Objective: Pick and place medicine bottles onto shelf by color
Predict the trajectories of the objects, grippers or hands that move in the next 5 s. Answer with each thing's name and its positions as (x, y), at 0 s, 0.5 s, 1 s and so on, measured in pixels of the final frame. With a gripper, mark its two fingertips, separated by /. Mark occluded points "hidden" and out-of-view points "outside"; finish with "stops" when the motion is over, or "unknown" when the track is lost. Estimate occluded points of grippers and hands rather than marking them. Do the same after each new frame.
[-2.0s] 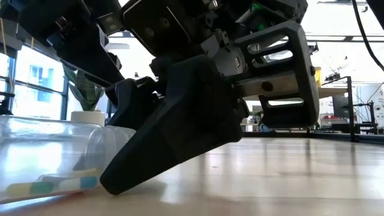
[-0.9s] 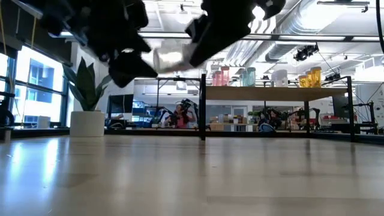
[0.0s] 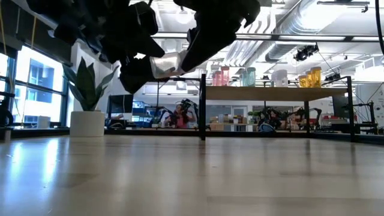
clear medicine bottle with white cap: (172, 64) (173, 64) (175, 64) (197, 15) (203, 1) (207, 1) hidden hidden hidden (262, 9) (286, 48)
robot's left gripper: (173, 80)/(170, 60) (178, 73)/(175, 60) (179, 71)/(177, 62) (197, 33)/(196, 24) (210, 7)/outside outside outside outside outside outside outside
robot's right gripper: (184, 70)/(181, 73) (185, 71)/(182, 74) (190, 58)/(185, 63) outside outside outside outside outside outside (256, 13)/(258, 16) (281, 43)/(286, 43)

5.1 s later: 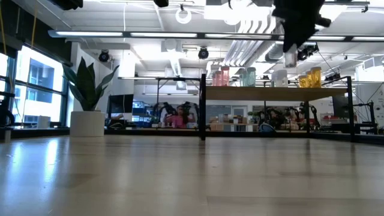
clear medicine bottle with white cap: (290, 55) (290, 62) (290, 70) (290, 76) stops
robot's right gripper: (285, 51)/(290, 51) (284, 66)/(290, 67) (285, 73)/(291, 74) (284, 73)/(292, 74) (283, 72)/(291, 74) (288, 57)/(297, 59) (308, 52)/(316, 55) (314, 75)/(321, 75) (309, 80)/(317, 79) (310, 81)/(319, 79) (312, 82)/(320, 80)

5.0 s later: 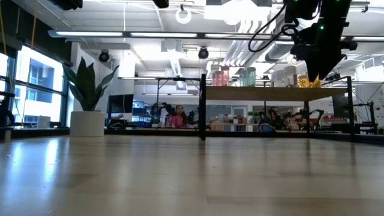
robot's left gripper: outside outside outside outside outside (109, 28)/(95, 15) (103, 43)/(94, 35) (101, 45)/(96, 39) (103, 59)/(101, 55) (102, 69)/(99, 65) (104, 66)/(100, 59)
robot's right gripper: (312, 82)/(320, 80) (299, 81)/(308, 80) (302, 82)/(310, 81) (302, 82)/(309, 82) (292, 47)/(296, 53) (287, 52)/(284, 60) (288, 45)/(286, 52) (290, 60)/(290, 66) (294, 61)/(295, 65) (297, 62)/(298, 67) (297, 62)/(298, 67)

